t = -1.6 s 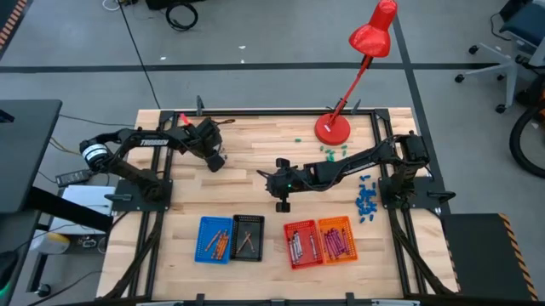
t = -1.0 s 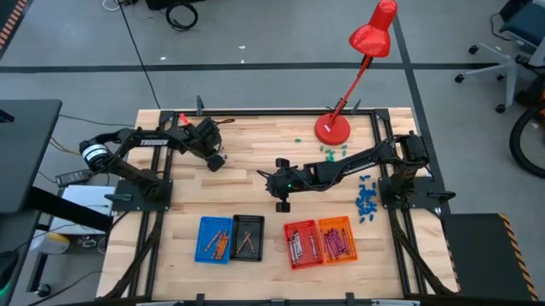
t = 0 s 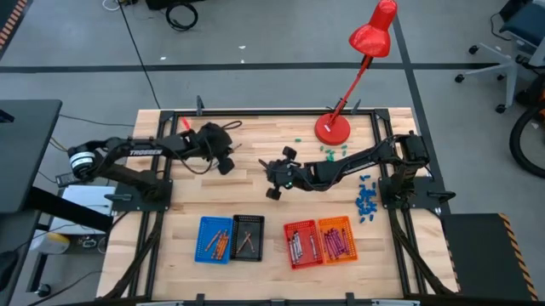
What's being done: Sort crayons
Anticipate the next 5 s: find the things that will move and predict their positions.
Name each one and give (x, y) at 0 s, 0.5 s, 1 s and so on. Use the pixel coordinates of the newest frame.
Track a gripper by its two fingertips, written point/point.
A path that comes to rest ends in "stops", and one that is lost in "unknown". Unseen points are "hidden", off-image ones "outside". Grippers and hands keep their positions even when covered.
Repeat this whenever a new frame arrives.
gray crayon: (233, 150) (242, 156) (250, 163) (258, 170) (262, 168) (260, 165) (256, 167) (254, 168) (261, 166) stops
robot's left gripper: (231, 149)/(231, 151) (249, 156)/(250, 158) (256, 166)/(256, 168) (260, 169)/(261, 171) (263, 168)/(263, 170) (266, 163)/(266, 165) (263, 160)/(263, 163) (261, 166)/(260, 169) (269, 165)/(269, 168) (268, 164)/(268, 167) (269, 158)/(269, 165)
robot's right gripper: (264, 171)/(265, 168) (263, 168)/(265, 164) (259, 166)/(262, 159) (257, 172)/(259, 164) (263, 170)/(265, 162) (264, 166)/(267, 157) (262, 170)/(265, 161) (258, 168)/(261, 158) (256, 166)/(258, 159) (257, 164)/(257, 163) (259, 160)/(259, 159)

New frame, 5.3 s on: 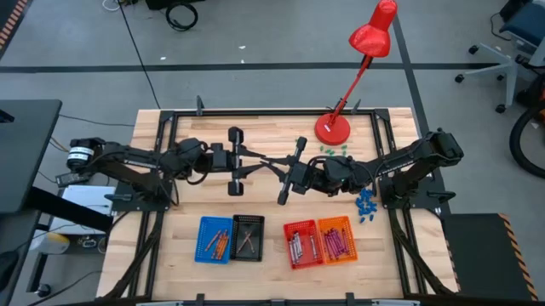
gray crayon: (263, 164) (265, 162) (268, 175) (278, 209) hidden hidden hidden hidden (307, 244) stops
robot's left gripper: (265, 156)/(265, 164) (258, 159)/(258, 168) (249, 180)/(248, 187) (248, 176)/(248, 184) (249, 170)/(249, 178) (244, 157)/(245, 165) (243, 149)/(245, 156) (233, 145)/(234, 152) (217, 143)/(220, 148) (217, 150)/(220, 155) (215, 156)/(218, 161)
robot's right gripper: (260, 160)/(261, 159) (263, 162)/(263, 161) (266, 174)/(267, 173) (276, 208)/(276, 207) (279, 234)/(279, 233) (294, 242)/(294, 241) (297, 248)/(298, 246) (295, 223)/(297, 219) (280, 198)/(283, 193) (265, 210)/(266, 204) (263, 214)/(263, 209)

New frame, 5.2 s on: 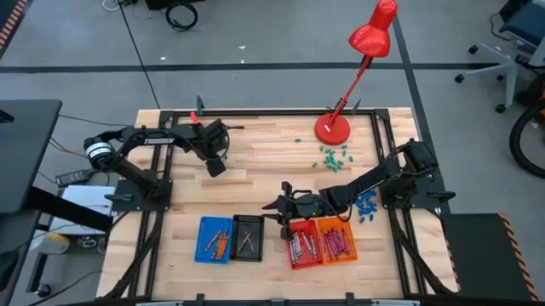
robot's left gripper: (215, 158)/(217, 162) (213, 156)/(216, 160) (211, 159)/(211, 159) (212, 157)/(212, 158) (210, 142)/(211, 143) (194, 120)/(198, 123) (192, 121)/(196, 123) (193, 122)/(197, 125) (189, 115)/(193, 117) (188, 121)/(190, 122) (196, 127)/(198, 129)
robot's right gripper: (262, 215)/(262, 209) (263, 218)/(263, 212) (263, 219)/(263, 213) (263, 218)/(263, 213) (262, 218)/(262, 213) (262, 221)/(262, 216) (262, 225)/(261, 220) stops

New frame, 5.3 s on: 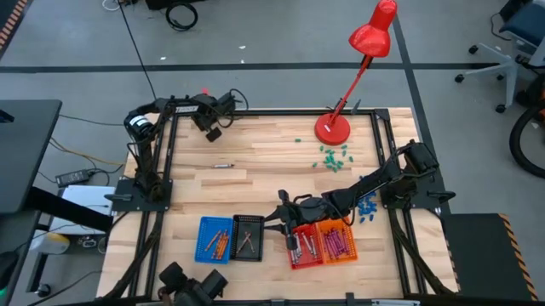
robot's left gripper: (196, 122)/(198, 124) (193, 119)/(194, 120) (195, 117)/(198, 123) (193, 117)/(197, 122) (194, 127)/(197, 132) (193, 128)/(195, 135) (187, 139)/(187, 145) (188, 142)/(188, 143) (188, 142)/(188, 143) (196, 138)/(196, 139) (228, 145)/(229, 146)
robot's right gripper: (262, 228)/(261, 222) (263, 230)/(262, 224) (263, 230)/(262, 225) (263, 231)/(262, 225) (263, 232)/(262, 226) (264, 233)/(263, 228) (264, 233)/(263, 227) (264, 233)/(263, 227) (264, 233)/(263, 227) (264, 228)/(263, 223) (264, 208)/(265, 202)

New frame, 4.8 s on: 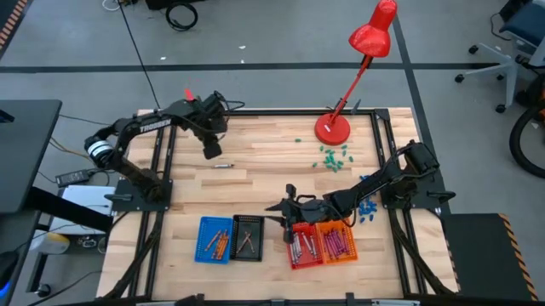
gray crayon: hidden hidden (265, 181) (268, 183) (270, 184) (275, 186) hidden hidden hidden hidden (305, 242)
robot's left gripper: (213, 143)/(214, 144) (245, 158)/(245, 159) (262, 177)/(262, 178) (271, 185)/(271, 186) (273, 183)/(273, 186) (265, 184)/(264, 192) (257, 173)/(256, 181) (250, 144)/(251, 152) (245, 125)/(247, 133) (249, 134)/(250, 142) (235, 151)/(236, 158)
robot's right gripper: (264, 217)/(265, 211) (263, 198)/(265, 191) (266, 189)/(270, 177) (267, 184)/(272, 173) (269, 182)/(270, 180) (276, 186)/(277, 184) (287, 227)/(287, 225) (302, 240)/(303, 239) (303, 243)/(304, 242) (297, 235)/(301, 231) (287, 202)/(289, 197)

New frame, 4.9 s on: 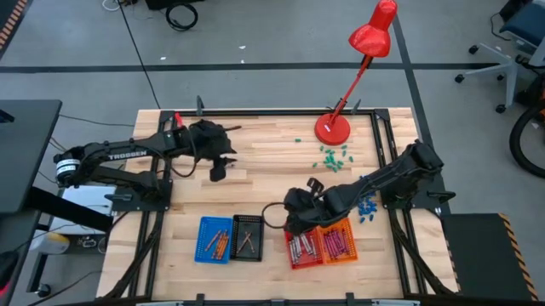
gray crayon: (223, 166) hidden hidden (223, 166) (223, 166) (224, 166) (226, 162) (248, 171) (260, 176) (262, 180) (267, 186)
robot's left gripper: (236, 154)/(236, 161) (231, 147)/(234, 153) (220, 158)/(222, 163) (216, 164)/(217, 170) (219, 165)/(220, 169) (219, 167)/(219, 168) (221, 163)/(221, 164) (242, 169)/(242, 170) (260, 176)/(260, 177) (265, 180)/(265, 180) (270, 188)/(270, 189)
robot's right gripper: (289, 206)/(292, 201) (272, 210)/(274, 204) (264, 212)/(265, 206) (261, 212)/(261, 206) (261, 212)/(261, 206) (261, 212)/(261, 206) (261, 208)/(262, 202) (263, 198)/(264, 192) (274, 188)/(277, 182) (270, 189)/(275, 176) (266, 187)/(270, 174)

